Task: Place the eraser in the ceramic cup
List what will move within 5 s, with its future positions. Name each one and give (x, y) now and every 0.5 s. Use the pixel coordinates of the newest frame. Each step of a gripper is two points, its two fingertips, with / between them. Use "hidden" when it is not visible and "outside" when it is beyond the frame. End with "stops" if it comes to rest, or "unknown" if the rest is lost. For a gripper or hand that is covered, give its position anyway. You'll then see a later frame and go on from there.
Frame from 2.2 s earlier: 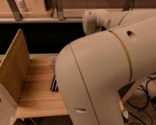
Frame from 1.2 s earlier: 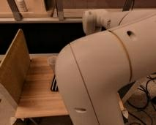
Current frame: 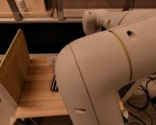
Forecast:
robot's right gripper: (98, 57)/(82, 63) (98, 57)/(82, 63) (98, 57)/(82, 63) (96, 58)/(80, 64) (89, 62)/(75, 68) (90, 60)/(74, 65) (91, 61)/(74, 62) (86, 63)/(69, 64) (71, 68)/(55, 71) (71, 69)/(55, 73) (67, 73)/(52, 80)

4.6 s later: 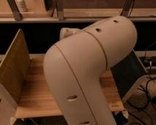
robot's right gripper: (71, 69)/(55, 73) (66, 74)/(51, 82) (64, 76)/(49, 84) (64, 76)/(49, 84) (63, 79)/(49, 86) (72, 78)/(58, 84) (77, 72)/(62, 77) (74, 71)/(60, 75) (68, 75)/(52, 79) (69, 76)/(54, 82) (66, 77)/(52, 83)

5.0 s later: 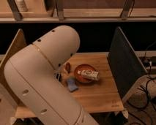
black and white striped eraser: (56, 82) (56, 82) (56, 82) (56, 82) (56, 81) (55, 76) (52, 71) (51, 67) hidden hidden hidden
robot's right gripper: (66, 77)/(52, 83) (66, 79)/(52, 85) (64, 80)/(50, 86) (62, 82)/(52, 85) (58, 81)/(56, 82) (55, 77)/(54, 78) (51, 72)/(50, 73) (51, 64)/(50, 64) stops

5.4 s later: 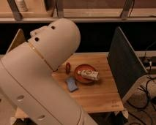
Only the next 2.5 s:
robot's right gripper: (51, 63)/(50, 64) (51, 63)/(50, 63) (51, 63)/(50, 63) (49, 67)/(48, 67) (56, 67)/(55, 67) (55, 57)/(54, 57)

